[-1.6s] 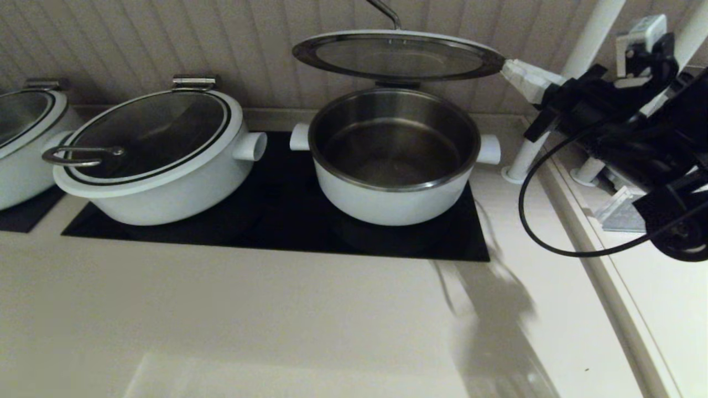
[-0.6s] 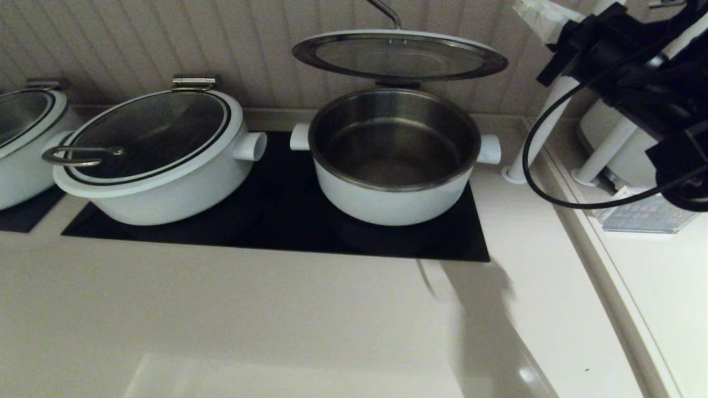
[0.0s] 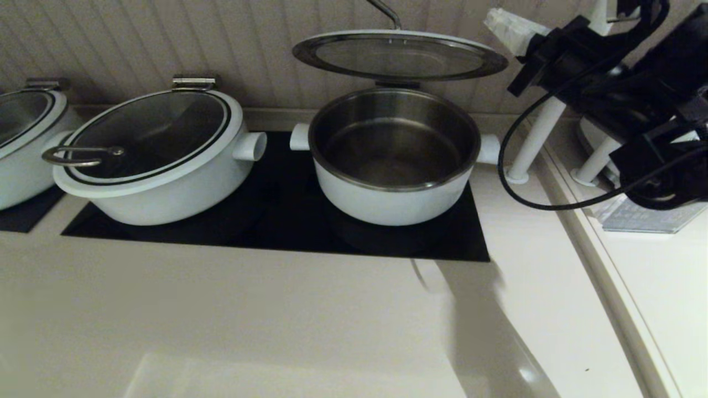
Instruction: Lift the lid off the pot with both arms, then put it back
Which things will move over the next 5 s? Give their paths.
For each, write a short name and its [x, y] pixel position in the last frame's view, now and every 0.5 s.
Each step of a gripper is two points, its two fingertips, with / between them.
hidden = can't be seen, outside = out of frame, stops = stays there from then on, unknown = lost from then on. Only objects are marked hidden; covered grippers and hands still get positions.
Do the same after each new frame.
glass pot lid with white rim and metal handle: [399, 53] [397, 67] [395, 80] [395, 95] [395, 108] [394, 118] [393, 127] [393, 134] [392, 138] stops
robot's right gripper: [488, 23]/[489, 22] [464, 47]/[465, 46] [459, 74]/[461, 72] [459, 103]/[461, 101] [455, 116]/[456, 115] [448, 128]/[450, 127] [442, 142]/[443, 141] [438, 155]/[440, 154] [437, 169]/[438, 167] [436, 180]/[437, 179] [437, 182]/[438, 181]

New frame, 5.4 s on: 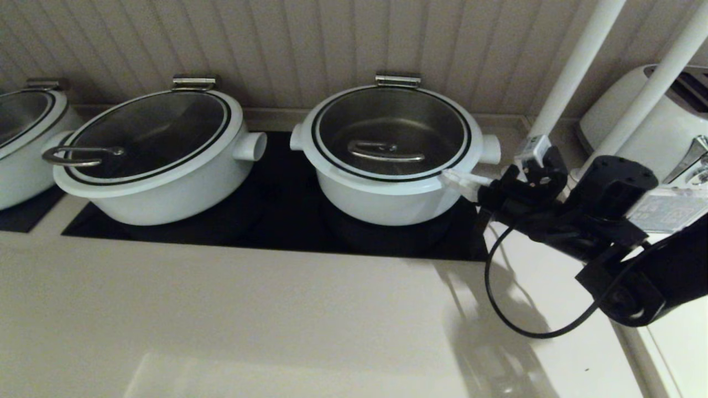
robot's right gripper: [443, 179]/[444, 177] [496, 177]/[498, 176] [602, 214]/[604, 213] [687, 282]/[690, 282] outside outside outside stops

